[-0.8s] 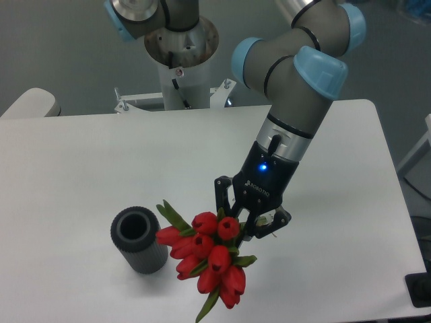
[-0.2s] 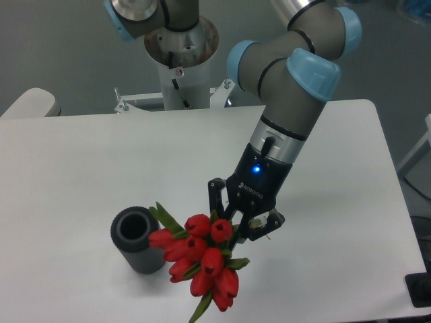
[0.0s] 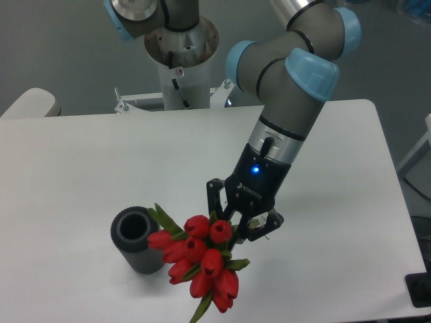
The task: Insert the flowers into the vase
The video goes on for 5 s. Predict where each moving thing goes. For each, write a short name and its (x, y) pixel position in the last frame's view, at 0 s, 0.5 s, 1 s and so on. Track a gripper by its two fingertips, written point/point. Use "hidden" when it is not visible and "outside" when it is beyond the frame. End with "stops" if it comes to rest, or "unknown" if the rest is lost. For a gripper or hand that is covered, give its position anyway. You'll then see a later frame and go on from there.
red tulip bouquet: (204, 254) (187, 252) (142, 222) (100, 188) (69, 176) (64, 179) (67, 192) (71, 205) (86, 212) (102, 218) (117, 223)
gripper: (229, 252)/(215, 243) (212, 253)/(198, 244) (166, 236)/(153, 223) (120, 215)/(109, 200) (91, 201)/(81, 187) (87, 204)/(77, 190) (86, 215)/(76, 201) (93, 225)/(85, 211) (101, 232)/(93, 219) (111, 236)/(103, 221) (128, 244)/(109, 212)

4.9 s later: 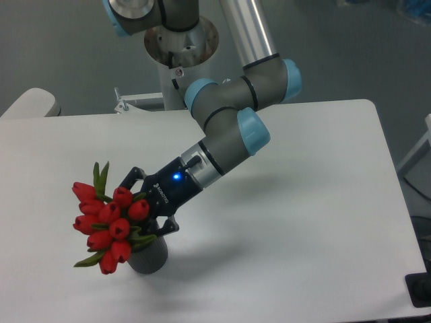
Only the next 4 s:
red tulip bouquet: (114, 223) (127, 223) (135, 222) (137, 220) stops
gripper: (123, 242)/(109, 217) (137, 245)/(115, 208) (150, 242)/(125, 205) (154, 239)/(129, 203) (181, 230)/(153, 197) (239, 217)/(204, 190) (303, 211)/(262, 192) (351, 203)/(313, 184) (367, 195)/(333, 167)

